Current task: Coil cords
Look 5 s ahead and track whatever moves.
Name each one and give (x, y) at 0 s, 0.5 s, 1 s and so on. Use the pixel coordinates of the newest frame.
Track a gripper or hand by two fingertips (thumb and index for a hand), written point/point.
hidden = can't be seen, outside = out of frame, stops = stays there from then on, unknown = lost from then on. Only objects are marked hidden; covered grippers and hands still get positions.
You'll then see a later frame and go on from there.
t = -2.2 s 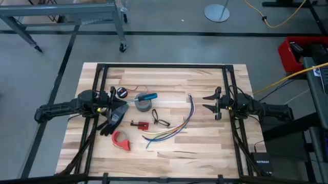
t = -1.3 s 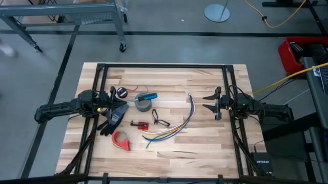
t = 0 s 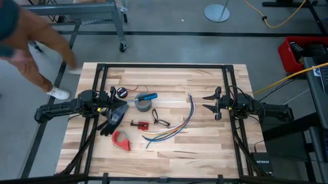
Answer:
hand on the left: (31, 59)/(26, 63) (100, 39)/(96, 44) (157, 39)/(155, 44) (164, 35)/(162, 40) (170, 32)/(168, 35) (176, 37)/(174, 40) (182, 44)/(180, 47) outside outside outside (174, 3)/(171, 5)
hand on the right: outside (64, 1)/(68, 3) outside outside (220, 10)/(217, 14) (218, 14)/(216, 19) (215, 20)/(215, 25) (223, 23)/(224, 27) (239, 23)/(239, 27) (227, 26)/(228, 29) (175, 29)/(177, 34)
robot's left gripper: (127, 103)/(127, 104) (122, 90)/(122, 90) (120, 86)/(120, 86) (112, 76)/(112, 76) (115, 82)/(115, 82) (116, 79)/(116, 79) (106, 74)/(111, 76) (105, 77)/(111, 79) (107, 89)/(113, 90) (112, 93)/(117, 95) (116, 93)/(120, 94)
robot's right gripper: (202, 105)/(202, 99) (203, 108)/(202, 103) (203, 105)/(202, 100) (203, 99)/(203, 95) (205, 93)/(206, 89) stops

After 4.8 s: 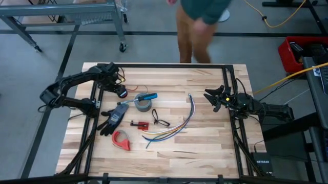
black spool of red wire: (122, 93) (125, 93) (128, 91) (128, 92) (129, 92) (132, 93) (134, 93) (136, 93) (137, 91) (137, 85) (136, 80)
hand on the left: (174, 3)/(171, 5) outside outside (127, 10)/(125, 13) (131, 9)/(129, 12) (139, 7)/(136, 10) outside outside outside outside outside
hand on the right: (194, 29)/(196, 34) (146, 29)/(149, 34) (136, 21)/(139, 26) (168, 7)/(169, 10) (182, 9)/(182, 12) (184, 21)/(184, 25) (179, 17)/(181, 20) outside outside outside outside
robot's left gripper: (114, 92)/(119, 94) (118, 93)/(122, 93) (122, 90)/(124, 90) (121, 89)/(122, 89) (122, 91)/(125, 91) (126, 95)/(129, 95) (129, 94)/(131, 93) (132, 92)/(133, 92) (134, 89)/(134, 89) (135, 82)/(135, 82) (133, 77)/(133, 77)

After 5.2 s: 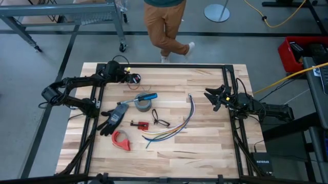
black spool of red wire: (135, 79) (136, 84) (136, 84) (137, 84) (138, 83) (140, 80) (143, 73) (154, 65) (168, 71) (174, 83) (174, 88)
robot's left gripper: (134, 78)/(134, 78) (131, 84)/(131, 84) (128, 87)/(131, 86) (131, 86)/(134, 86) (134, 85)/(137, 84) (138, 83)/(138, 82) (141, 75)/(141, 75) (152, 64)/(152, 64) (165, 73)/(165, 73) (169, 88)/(169, 88) (170, 90)/(170, 90)
robot's right gripper: (204, 93)/(205, 90) (204, 93)/(205, 90) (204, 93)/(205, 90) (204, 94)/(205, 90) (204, 94)/(205, 90) (204, 94)/(205, 90) (205, 91)/(207, 88) (207, 86)/(210, 83) (209, 86)/(211, 82) (195, 91)/(197, 86) (178, 98)/(179, 92)

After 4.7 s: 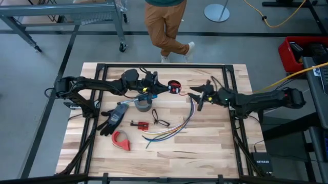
black spool of red wire: (175, 87) (174, 88) (174, 91) (173, 95) (172, 98) (173, 102) (174, 102) (172, 86) (167, 79) (162, 87) (161, 102)
robot's left gripper: (170, 89)/(170, 89) (170, 90)/(170, 90) (170, 90)/(170, 90) (169, 91)/(169, 91) (167, 100)/(167, 100) (168, 107)/(168, 107) (169, 104)/(169, 104) (168, 86)/(168, 86) (164, 81)/(164, 81) (159, 88)/(159, 88) (157, 102)/(157, 102)
robot's right gripper: (188, 93)/(190, 88) (176, 99)/(177, 93) (177, 97)/(177, 95) (178, 96)/(178, 95) (181, 89)/(181, 89) (174, 90)/(174, 90) (172, 98)/(172, 98) (176, 107)/(176, 107) (180, 110)/(180, 110) (186, 96)/(186, 96) (186, 75)/(186, 75)

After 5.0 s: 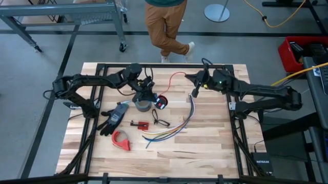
black spool of red wire: (161, 102) (162, 94) (163, 85) (165, 77) (157, 84) (154, 93) (162, 99) (167, 82) (165, 72) (158, 77) (150, 89)
robot's left gripper: (157, 102)/(157, 102) (160, 101)/(160, 101) (164, 82)/(164, 82) (160, 78)/(160, 78) (152, 83)/(152, 83) (150, 92)/(150, 92) (157, 98)/(157, 98) (163, 83)/(163, 83) (161, 72)/(161, 72) (154, 78)/(154, 78) (146, 87)/(146, 87)
robot's right gripper: (186, 75)/(186, 75) (178, 82)/(178, 82) (175, 102)/(175, 102) (180, 106)/(180, 106) (188, 103)/(188, 103) (191, 81)/(191, 81) (186, 75)/(186, 75) (179, 87)/(179, 87) (187, 96)/(187, 96) (194, 101)/(194, 101) (196, 96)/(196, 96)

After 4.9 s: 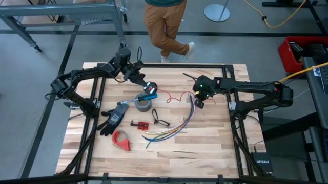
black spool of red wire: (151, 88) (149, 89) (151, 90) (156, 88) (162, 88) (163, 88) (163, 93) (166, 96) (169, 87) (168, 77) (164, 72)
hand on the right: outside outside outside outside outside outside (142, 19)/(145, 24) (103, 28)/(105, 32) (64, 40)/(67, 44) (4, 38)/(10, 45) outside
robot's left gripper: (147, 86)/(147, 86) (145, 87)/(145, 87) (147, 88)/(147, 88) (151, 87)/(151, 87) (158, 88)/(158, 88) (158, 89)/(158, 89) (159, 93)/(159, 93) (161, 98)/(161, 98) (164, 88)/(164, 88) (163, 79)/(163, 79) (159, 73)/(159, 73)
robot's right gripper: (196, 97)/(196, 97) (195, 97)/(196, 95) (190, 95)/(193, 89) (179, 89)/(181, 82) (178, 92)/(179, 85) (178, 94)/(178, 89) (174, 86)/(174, 86) (170, 79)/(170, 79) (168, 88)/(168, 88) (178, 97)/(178, 97) (182, 102)/(182, 98)

